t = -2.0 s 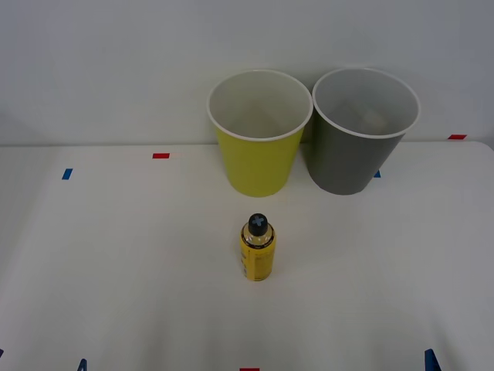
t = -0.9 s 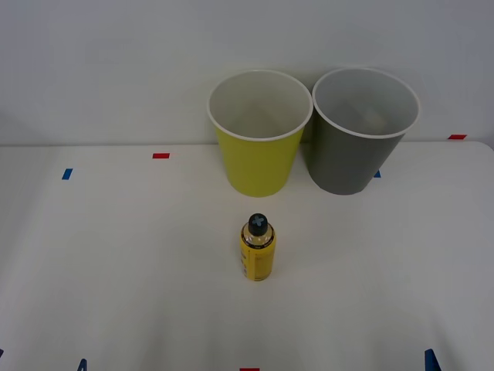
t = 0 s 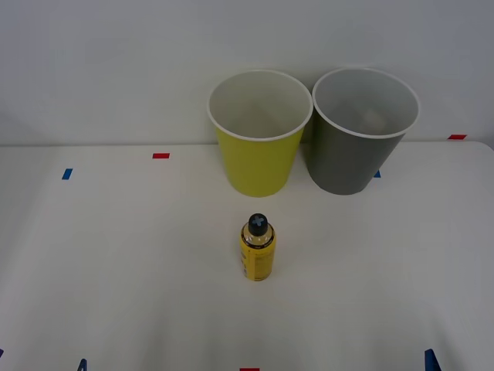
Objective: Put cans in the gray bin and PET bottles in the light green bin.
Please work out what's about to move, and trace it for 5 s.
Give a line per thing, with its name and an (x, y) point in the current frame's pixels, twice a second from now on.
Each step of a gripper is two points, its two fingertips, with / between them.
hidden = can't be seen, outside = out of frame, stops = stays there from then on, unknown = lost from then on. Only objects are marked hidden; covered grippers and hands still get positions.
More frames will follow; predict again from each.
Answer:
robot's left gripper: (80, 363)/(3, 353) (80, 363)/(3, 353) (80, 363)/(3, 353) (86, 366)/(12, 356) (101, 361)/(33, 339) (137, 336)/(86, 301) (175, 321)/(133, 279) (202, 313)/(164, 267) (216, 299)/(180, 253) (236, 293)/(202, 247) (250, 288)/(217, 242)

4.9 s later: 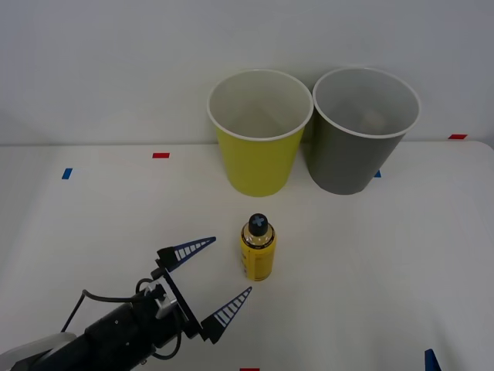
yellow PET bottle with black cap: (258, 249) (258, 249) (258, 249) (258, 249) (258, 250) (261, 248) (261, 244) (258, 236) (238, 219) (186, 173) (145, 119)
robot's left gripper: (247, 289)/(214, 242) (270, 274)/(236, 229) (286, 263)/(252, 220) (296, 256)/(262, 215) (286, 244)/(270, 225) (280, 238)/(274, 231) (279, 238)/(273, 231) (277, 229)/(271, 221) (257, 211)/(251, 204) (210, 169)/(203, 161) (174, 111)/(165, 103)

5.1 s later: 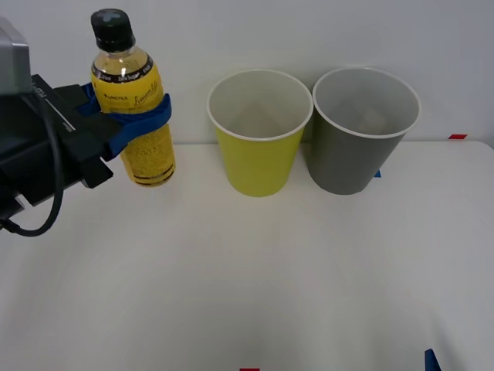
yellow PET bottle with black cap: (134, 104) (131, 65) (157, 28) (196, 11) (234, 8) (267, 14) (268, 19) (270, 23) (269, 48) (266, 83) (263, 118)
robot's left gripper: (165, 94)/(155, 87) (157, 40)/(147, 34) outside outside outside outside outside outside outside outside outside

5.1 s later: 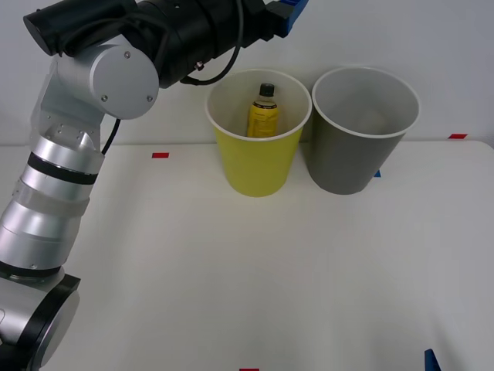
robot's left gripper: outside (261, 22)/outside (219, 91)/(168, 61) (171, 119)/(118, 91) (148, 153)/(91, 132) (133, 189)/(71, 167) (120, 236)/(57, 220) (106, 285)/(42, 273) (92, 313)/(24, 306) (91, 337)/(22, 332) (90, 339)/(21, 335)

